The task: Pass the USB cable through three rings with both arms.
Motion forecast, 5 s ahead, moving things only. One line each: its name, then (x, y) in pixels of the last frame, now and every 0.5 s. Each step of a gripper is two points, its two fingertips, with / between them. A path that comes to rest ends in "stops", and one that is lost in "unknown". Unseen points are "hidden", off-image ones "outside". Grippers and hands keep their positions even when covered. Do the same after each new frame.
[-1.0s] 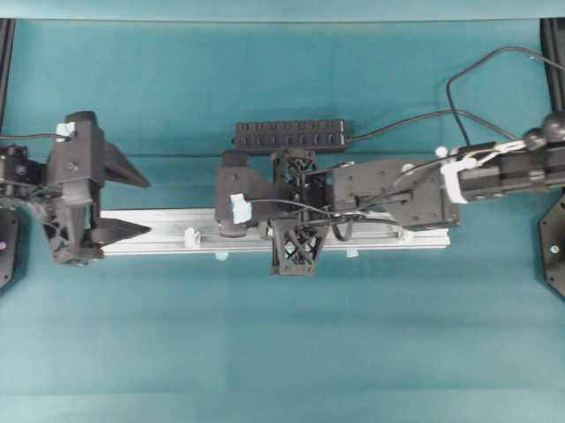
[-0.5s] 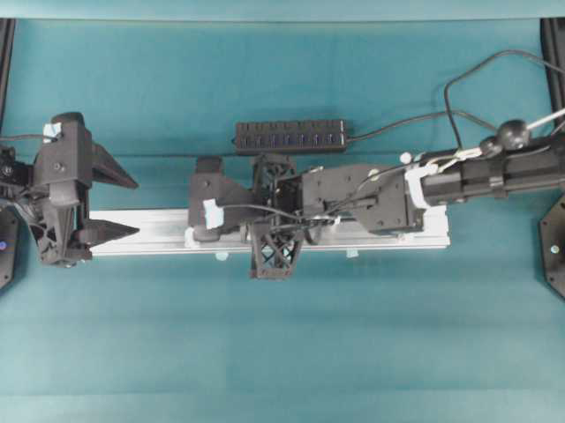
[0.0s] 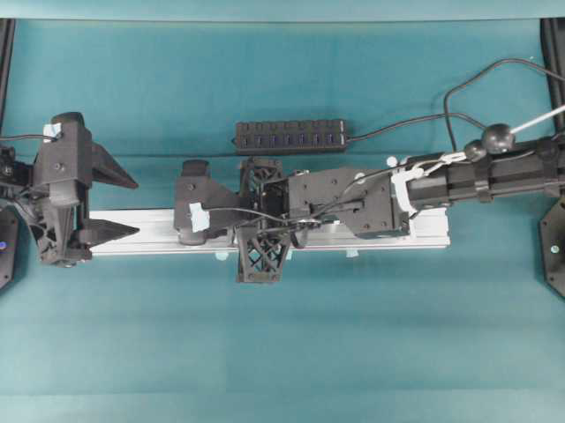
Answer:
black USB cable: (448, 176) (448, 181) (446, 188) (444, 194) (444, 197) (443, 199) stops
robot's left gripper: (136, 181)/(138, 234) (136, 181)/(138, 234) (137, 181)/(139, 234) (136, 182)/(139, 234) (146, 202)/(147, 251) (174, 214)/(176, 257) (175, 214)/(177, 253) (179, 224)/(180, 243) stops
robot's right gripper: (229, 233)/(229, 232) (226, 239)/(226, 238) (220, 238)/(221, 237) (206, 234)/(206, 233) (202, 232)/(203, 230) (202, 231)/(202, 230) (202, 231)/(202, 230) (199, 231)/(199, 230) (198, 232)/(198, 231) (194, 243)/(197, 217) (201, 255)/(206, 206)

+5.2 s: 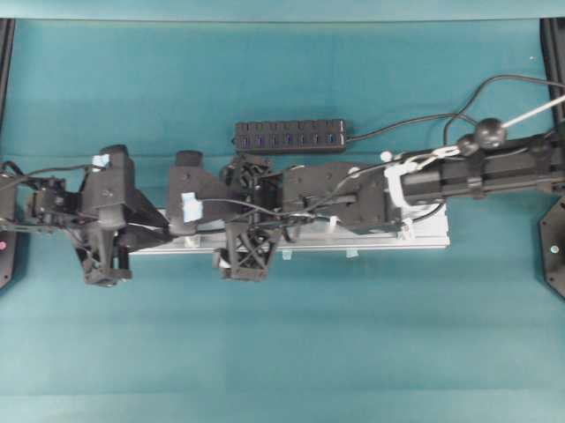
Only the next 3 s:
black USB cable: (440, 204) (429, 206) (423, 209) (419, 210) (417, 210) stops
robot's left gripper: (168, 225)/(169, 239) (143, 223)/(144, 237) (136, 225)/(136, 240) (129, 224)/(129, 239) (126, 223)/(126, 238) (124, 220)/(124, 235) (123, 217)/(123, 233)
robot's right gripper: (213, 254)/(217, 206) (225, 246)/(229, 197) (231, 234)/(237, 187) (256, 227)/(262, 181) (262, 222)/(268, 175) (279, 224)/(284, 176) (294, 224)/(299, 177)

